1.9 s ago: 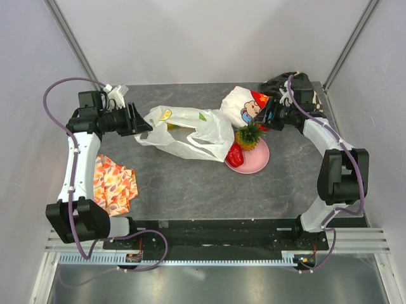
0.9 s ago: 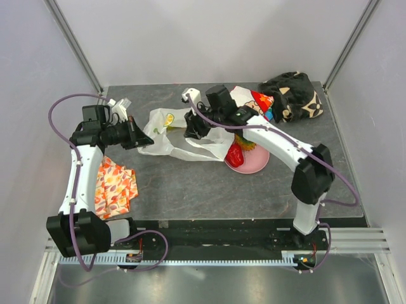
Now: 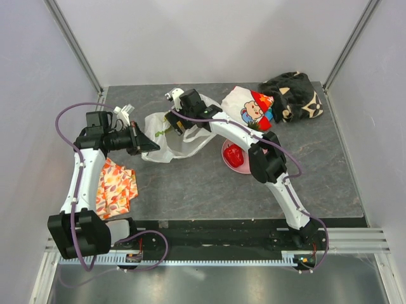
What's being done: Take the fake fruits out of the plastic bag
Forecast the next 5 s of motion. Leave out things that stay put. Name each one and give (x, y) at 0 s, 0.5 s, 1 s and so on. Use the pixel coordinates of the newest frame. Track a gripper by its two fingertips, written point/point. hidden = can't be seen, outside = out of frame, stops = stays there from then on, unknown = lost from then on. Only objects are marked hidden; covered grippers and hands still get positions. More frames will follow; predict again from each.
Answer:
white plastic bag: (180, 129) (178, 131) (181, 153) (183, 164) (181, 165) (176, 156) (174, 149) (174, 146) (173, 146) (173, 148) (174, 154)
robot's left gripper: (159, 147)/(159, 147) (159, 150)/(159, 150) (153, 151)/(153, 151) (155, 160)/(155, 160) (151, 143)/(151, 143) (152, 147)/(152, 147) (145, 151)/(153, 148) (150, 160)/(151, 160) (152, 160)/(152, 160) stops
robot's right gripper: (176, 129)/(189, 117) (186, 129)/(198, 119) (191, 147)/(200, 135) (179, 158)/(180, 151) (168, 167)/(168, 161) (163, 163)/(167, 148) (168, 143)/(178, 129) (173, 146)/(184, 132) (178, 140)/(179, 138) (185, 148)/(185, 148) (180, 150)/(182, 145)

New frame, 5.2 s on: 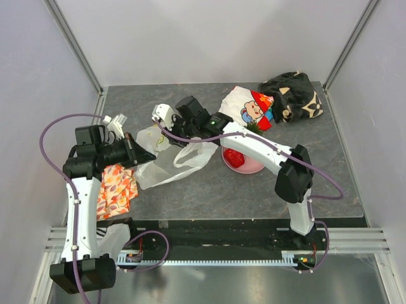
round orange fruit: hidden (169, 154) (164, 155) (164, 151) (177, 128) (197, 113) hidden (261, 154) (263, 149) (258, 149) (259, 148)
orange-green mango: hidden (157, 160) hidden hidden hidden (172, 148) stops
toy pineapple: (249, 136) (249, 136) (249, 136) (249, 136) (248, 136) (247, 137) (247, 137) (246, 137) (245, 135) (240, 130) (240, 130)
robot's left gripper: (155, 156)/(155, 156) (152, 148)/(152, 148) (152, 154)/(152, 154) (151, 154)/(151, 154) (148, 145)/(149, 145) (148, 141)/(148, 141) (147, 142)/(148, 142) (147, 142)/(147, 142) (144, 141)/(144, 141) stops
robot's right gripper: (170, 143)/(172, 138) (167, 154)/(171, 146) (161, 158)/(170, 143) (165, 156)/(172, 145) (175, 124)/(182, 111) (234, 129)/(239, 113) (269, 159)/(272, 143) (259, 156)/(268, 145) (259, 150)/(270, 143) (255, 148)/(266, 144) (256, 145)/(267, 141)

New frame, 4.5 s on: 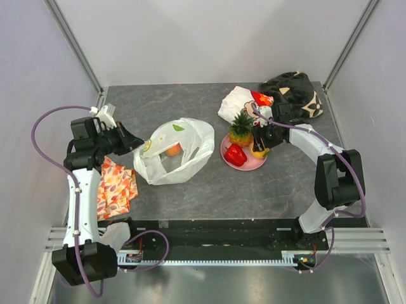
white plastic bag: (174, 151) (175, 152) (175, 152) (175, 153) (176, 154) (177, 155) (178, 158) (176, 159) (172, 160) stops
robot's left gripper: (142, 141)/(143, 141) (142, 142)/(142, 142) (142, 143)/(142, 143) (143, 144)/(143, 144) (144, 146)/(144, 146) (144, 146)/(144, 146) (146, 152)/(146, 152) (146, 150)/(146, 150) (143, 143)/(143, 143) stops
robot's right gripper: (255, 149)/(266, 144) (256, 146)/(267, 142) (256, 144)/(267, 140) (260, 142)/(277, 138) (239, 148)/(252, 135) (228, 158)/(231, 143) (184, 146)/(185, 134) (170, 162)/(172, 154) (168, 152)/(173, 141) (164, 159)/(168, 150) (164, 157)/(169, 147)

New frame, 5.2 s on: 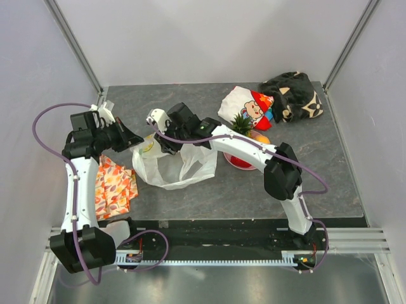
white plastic bag: (174, 161) (173, 159) (171, 153) (169, 148) (169, 150) (168, 157) (165, 161) (161, 158) (159, 155) (161, 158) (163, 157)
robot's left gripper: (143, 139)/(143, 139) (143, 139)/(143, 139) (145, 142)/(145, 142) (146, 144)/(146, 144) (145, 144)/(145, 144) (140, 148)/(140, 148) (122, 145)/(122, 145) (118, 143)/(130, 139) (119, 137)/(129, 130) (132, 137)/(135, 135) (142, 139)/(147, 135)
robot's right gripper: (162, 151)/(165, 145) (163, 168)/(165, 163) (160, 155)/(167, 141) (164, 149)/(174, 133) (171, 148)/(175, 141) (180, 154)/(184, 147) (158, 161)/(160, 154) (158, 161)/(163, 151) (166, 161)/(171, 152) (167, 163)/(172, 153) (161, 160)/(167, 150)

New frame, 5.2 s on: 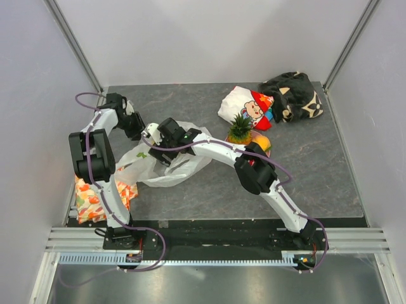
white plastic bag: (164, 156) (165, 151) (163, 155) (169, 158) (174, 160) stops
orange-green mango: hidden hidden hidden hidden (179, 151) (234, 159) (266, 164) (262, 160) (260, 157) stops
robot's left gripper: (146, 139)/(151, 136) (150, 150)/(155, 147) (149, 150)/(154, 147) (150, 145)/(150, 145) (144, 142)/(151, 138) (138, 135)/(148, 131) (136, 132)/(146, 128) (136, 137)/(147, 134) (136, 138)/(147, 135) stops
robot's right gripper: (162, 162)/(170, 148) (159, 157)/(168, 143) (159, 161)/(165, 151) (167, 158)/(170, 149) (191, 156)/(191, 145) (254, 144)/(256, 132) (274, 166)/(278, 157) (268, 160)/(272, 152) (266, 159)/(269, 151) (267, 160)/(268, 150) (264, 162)/(264, 150)

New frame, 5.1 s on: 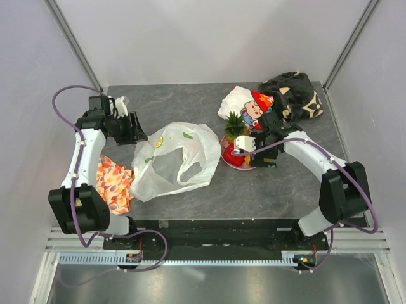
robot's left gripper: (137, 141)/(147, 138) (137, 141)/(147, 138) (134, 138)/(146, 135) (128, 141)/(142, 145) (122, 158)/(138, 170) (139, 173)/(142, 175) (140, 179)/(140, 179) (138, 181)/(138, 181) (131, 161)/(131, 161) (133, 152)/(133, 152) (135, 153)/(135, 153)
robot's right gripper: (264, 165)/(263, 146) (264, 157)/(267, 136) (272, 154)/(287, 145) (240, 125)/(254, 108) (205, 148)/(215, 131) (188, 166)/(194, 149) (177, 181)/(179, 163) (191, 170)/(191, 168) (192, 135)/(192, 135) (189, 176)/(187, 163) (182, 178)/(179, 170)

